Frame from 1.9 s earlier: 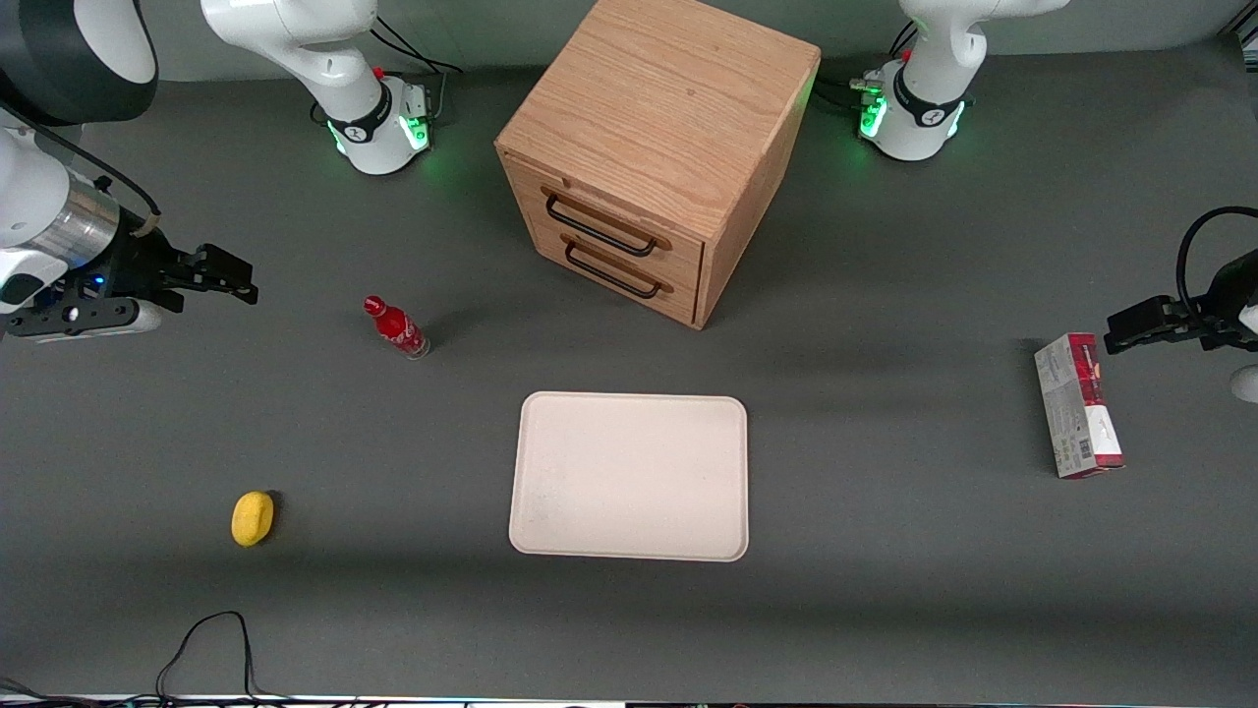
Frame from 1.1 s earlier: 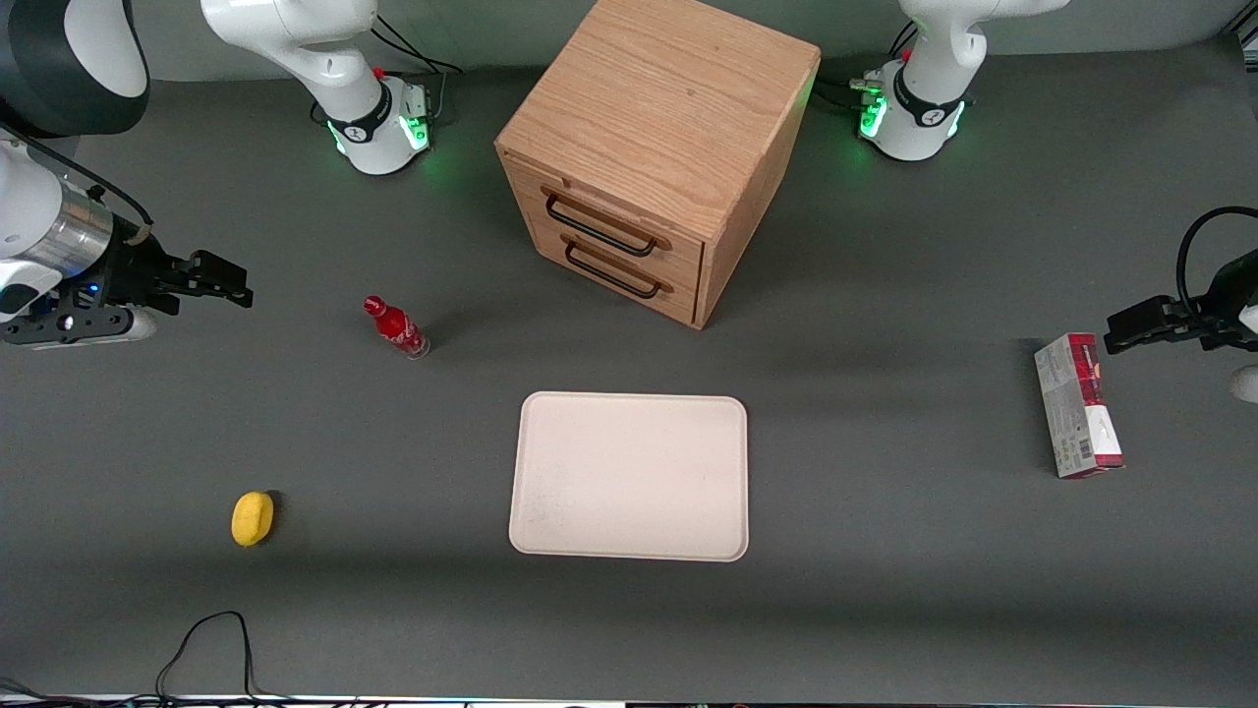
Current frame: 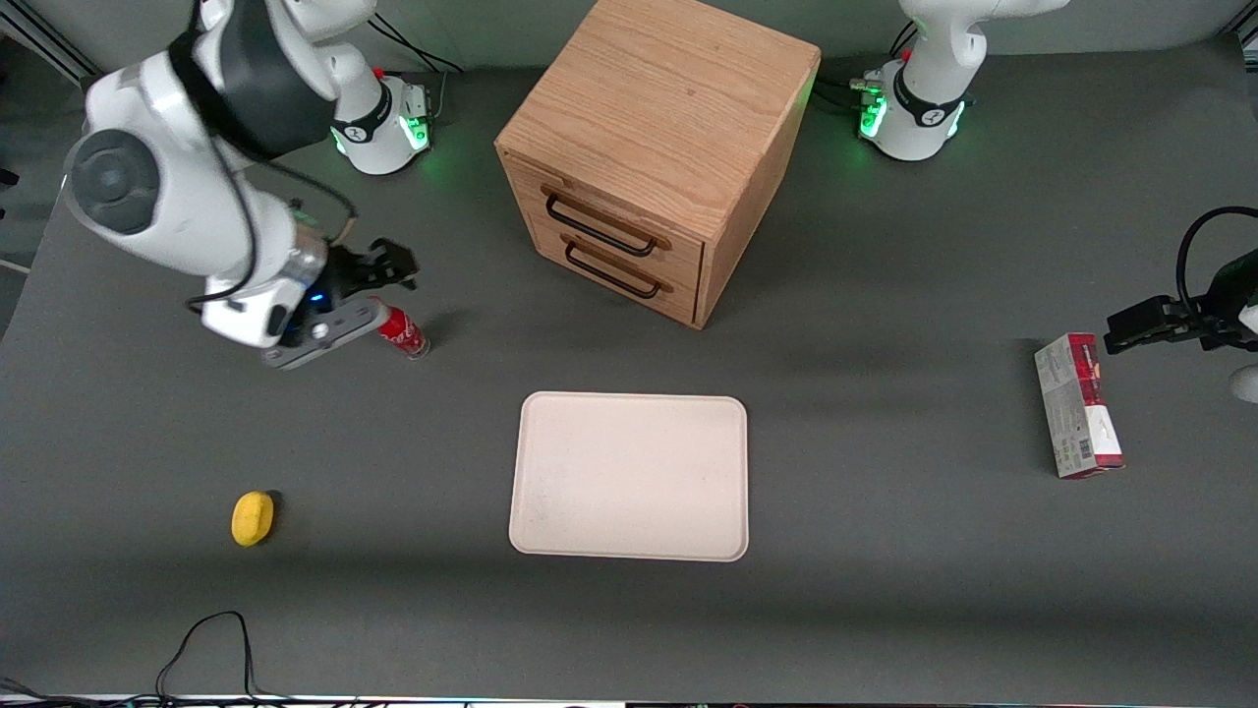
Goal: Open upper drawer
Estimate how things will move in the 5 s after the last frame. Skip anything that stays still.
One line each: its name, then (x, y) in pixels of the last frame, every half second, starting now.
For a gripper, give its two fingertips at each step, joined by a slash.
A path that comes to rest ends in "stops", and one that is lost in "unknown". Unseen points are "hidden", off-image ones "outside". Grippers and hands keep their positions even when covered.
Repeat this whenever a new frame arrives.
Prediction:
wooden upper drawer with black handle: (645, 147) (645, 147) (645, 147) (645, 147) (645, 147) (645, 147) (645, 147) (645, 147) (644, 149) (638, 160) (624, 182)
gripper: (347, 314)/(408, 284) (449, 293)/(495, 242) (507, 279)/(544, 225) (547, 263)/(578, 209) (552, 261)/(583, 207) (554, 264)/(585, 211) (562, 269)/(593, 216) (568, 273)/(598, 220) (566, 283)/(596, 232) (555, 300)/(587, 250) (535, 319)/(570, 270)

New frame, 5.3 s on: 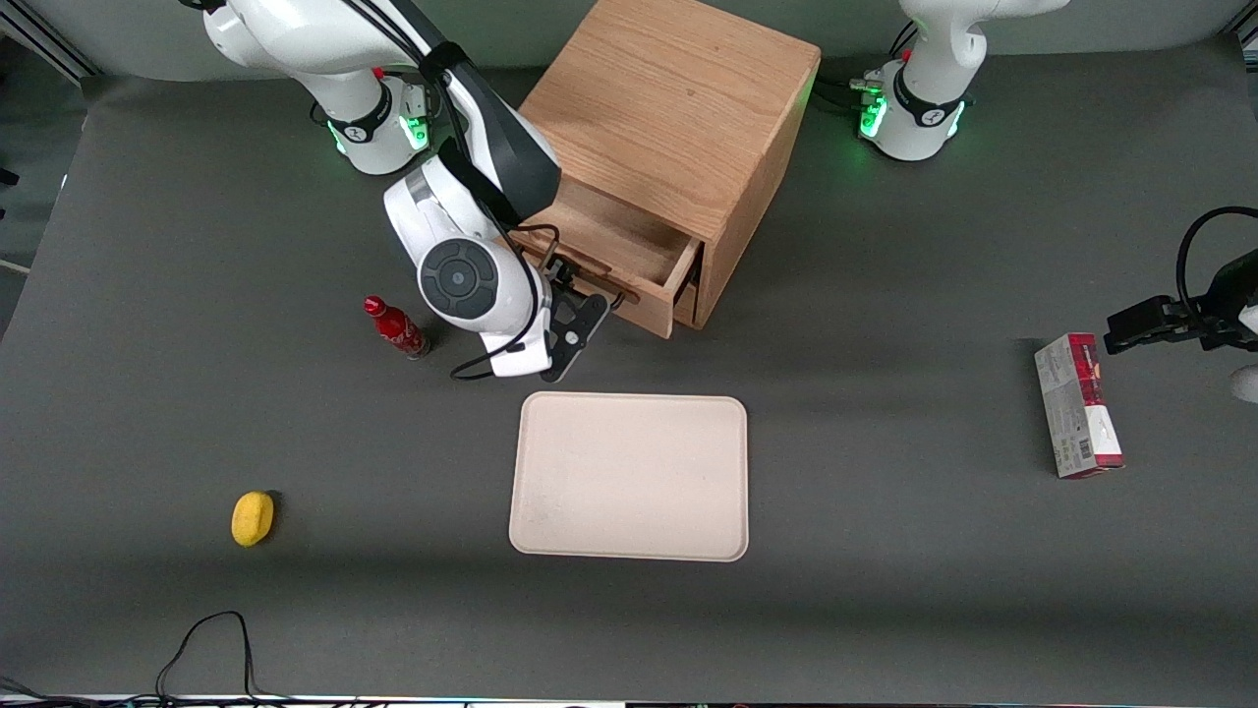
wooden upper drawer with black handle: (615, 197) (606, 214) (597, 228) (590, 241) (581, 255) (573, 269) (566, 283) stops
gripper: (533, 335)/(567, 286) (519, 357)/(554, 307) (505, 367)/(541, 318) (493, 380)/(530, 331) (477, 394)/(515, 345) (469, 406)/(508, 358) (460, 422)/(500, 375) (449, 432)/(491, 384) (407, 430)/(452, 380) (272, 374)/(330, 331) (229, 311)/(297, 293)

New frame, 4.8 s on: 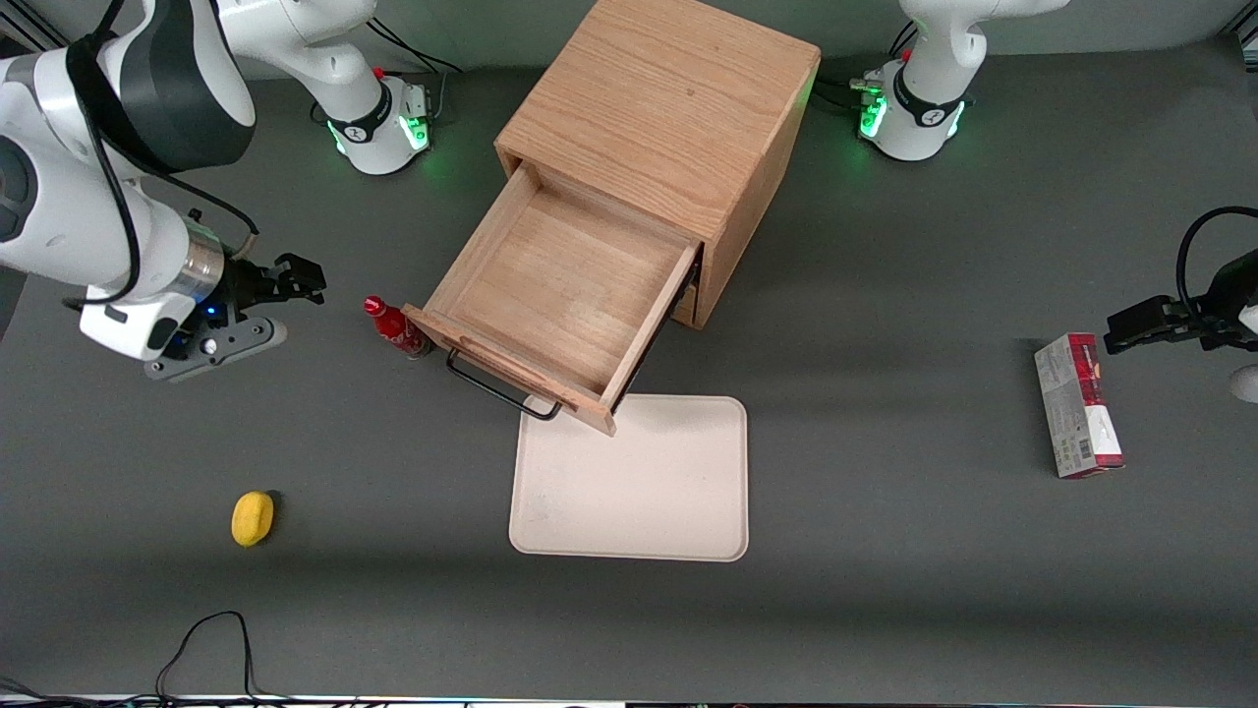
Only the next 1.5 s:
gripper: (249, 322)/(317, 297) (213, 308)/(282, 292) (202, 316)/(271, 301) (205, 295)/(273, 276)

